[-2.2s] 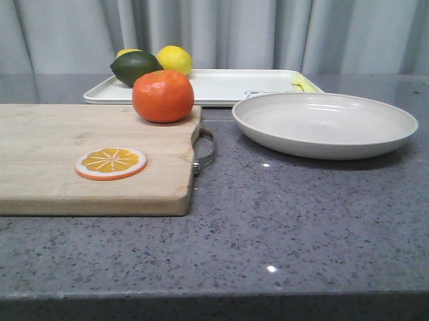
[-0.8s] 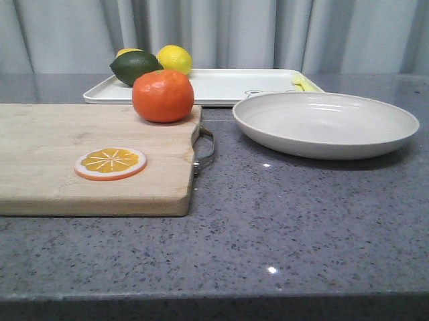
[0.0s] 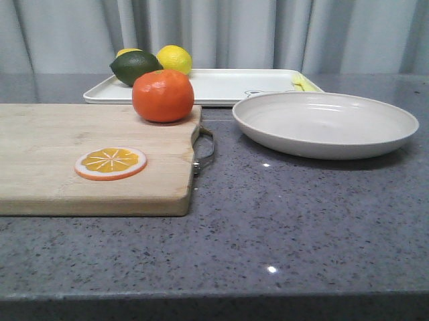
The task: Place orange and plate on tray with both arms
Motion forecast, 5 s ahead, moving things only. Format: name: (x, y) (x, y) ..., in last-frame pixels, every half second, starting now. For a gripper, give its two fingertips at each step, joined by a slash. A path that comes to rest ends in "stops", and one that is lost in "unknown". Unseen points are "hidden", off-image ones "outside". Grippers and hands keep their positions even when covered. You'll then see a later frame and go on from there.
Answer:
whole orange: (163, 96) (163, 96) (163, 96) (163, 96) (163, 96) (163, 96) (163, 96) (164, 95) (176, 76) (239, 45) (298, 80)
robot's left gripper: outside outside outside outside (138, 23)/(168, 18) (153, 62)/(183, 60) (157, 87)/(187, 86) (160, 87)/(186, 86) (170, 78)/(194, 76) (225, 21)/(251, 13) (291, 69)/(323, 67)

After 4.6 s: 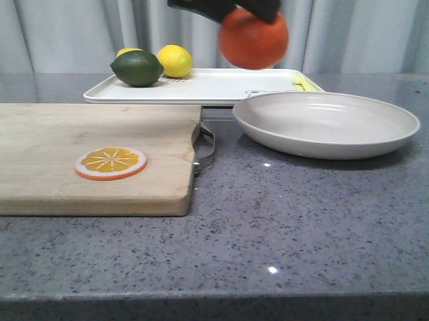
whole orange: (253, 39) (310, 90) (311, 97) (313, 103) (315, 109) stops
robot's left gripper: (243, 28)/(272, 22) (299, 76)/(331, 74) (309, 94)/(341, 93) (303, 94)/(348, 93) outside outside outside outside outside/(11, 20) stops
robot's right gripper: outside outside outside outside outside outside outside outside (382, 70)/outside (367, 105)/(412, 115) (368, 121)/(404, 129)

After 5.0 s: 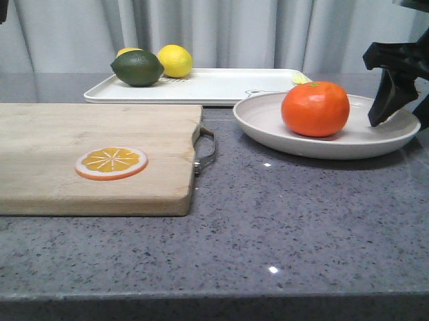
whole orange: (315, 109) (312, 109) (300, 78) (262, 18) (250, 35) (238, 52) (228, 66) (227, 68) (225, 71) stops
round off-white plate: (326, 125) (324, 126) (313, 92) (269, 33) (256, 48) (242, 64) (232, 76) (232, 80) stops
robot's right gripper: (368, 121)/(404, 129) (382, 124)/(389, 126) (375, 88)/(379, 89) (329, 33)/(331, 35) (292, 58)/(294, 59) (276, 78)/(278, 79) (278, 80)/(281, 81) (279, 80)/(281, 81) (275, 77)/(285, 83) (279, 48)/(302, 61) outside

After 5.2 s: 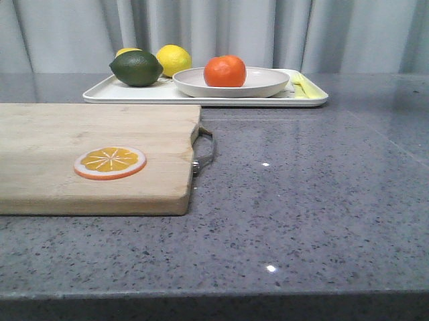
robot's left gripper: outside/(7, 9) outside outside stops

